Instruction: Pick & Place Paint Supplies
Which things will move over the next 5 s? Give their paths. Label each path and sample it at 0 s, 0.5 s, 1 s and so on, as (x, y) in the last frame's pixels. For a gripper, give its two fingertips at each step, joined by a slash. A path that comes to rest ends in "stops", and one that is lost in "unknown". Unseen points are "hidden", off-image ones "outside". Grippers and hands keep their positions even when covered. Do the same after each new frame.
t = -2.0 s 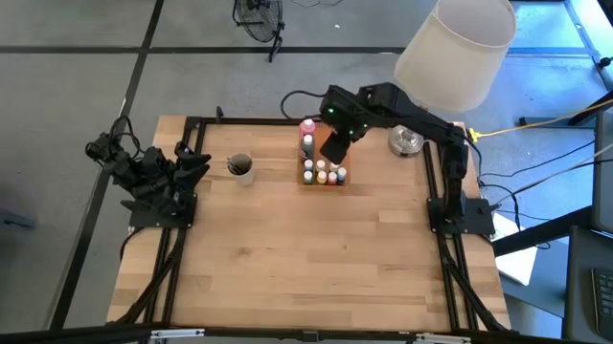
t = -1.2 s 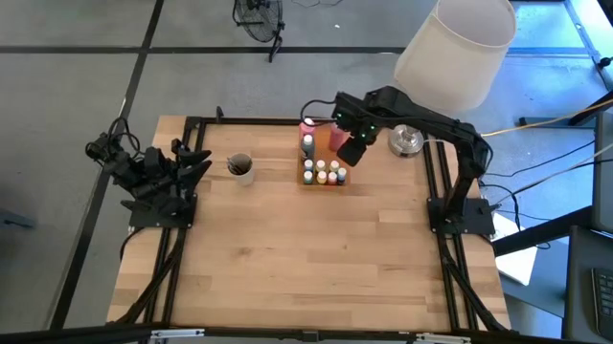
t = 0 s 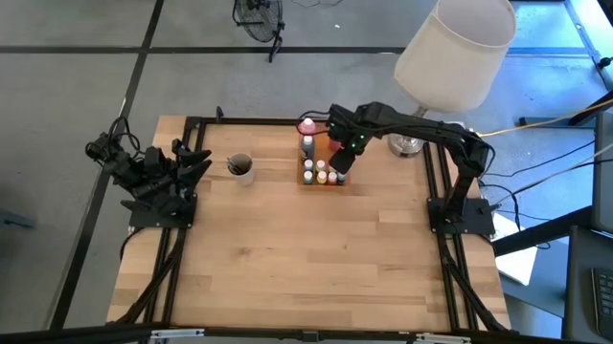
robot's left gripper: (212, 153)/(212, 162) (212, 153)/(212, 162) (212, 153)/(212, 162) (212, 153)/(212, 162) (212, 153)/(212, 162) (212, 153)/(212, 162) (203, 142)/(203, 150) (189, 132)/(189, 133) (192, 141)/(192, 141) (212, 165)/(212, 165) (224, 219)/(224, 219)
robot's right gripper: (343, 160)/(347, 155) (342, 164)/(346, 160) (341, 167)/(345, 162) (342, 169)/(346, 164) (336, 170)/(343, 162) (338, 165)/(345, 156) (336, 154)/(344, 146) (358, 178)/(358, 177) (425, 176)/(425, 176) (439, 188)/(439, 188) (422, 209)/(422, 209)

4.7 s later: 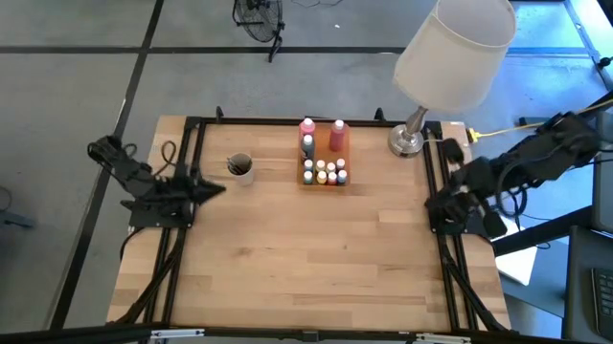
robot's left gripper: (227, 189)/(227, 189) (228, 224)/(228, 224) (232, 222)/(232, 222) (245, 209)/(244, 209) (247, 199)/(247, 199) stops
robot's right gripper: (426, 205)/(426, 205) (421, 209)/(421, 209) (404, 219)/(404, 219) (387, 228)/(387, 228) (394, 226)/(394, 226) (431, 186)/(431, 186) (490, 151)/(490, 151) (470, 175)/(470, 175) (429, 197)/(429, 197) (421, 204)/(421, 204) (407, 210)/(407, 210)

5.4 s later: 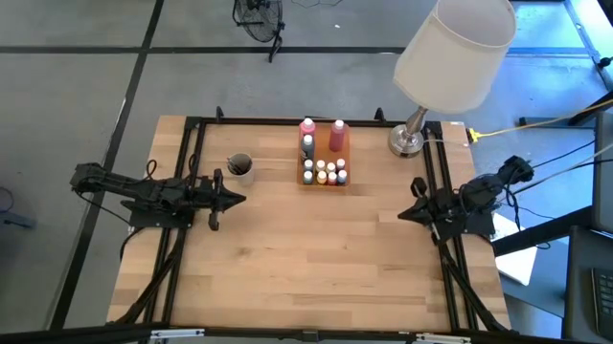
robot's right gripper: (399, 217)/(399, 217) (393, 222)/(393, 222) (388, 214)/(388, 214) stops

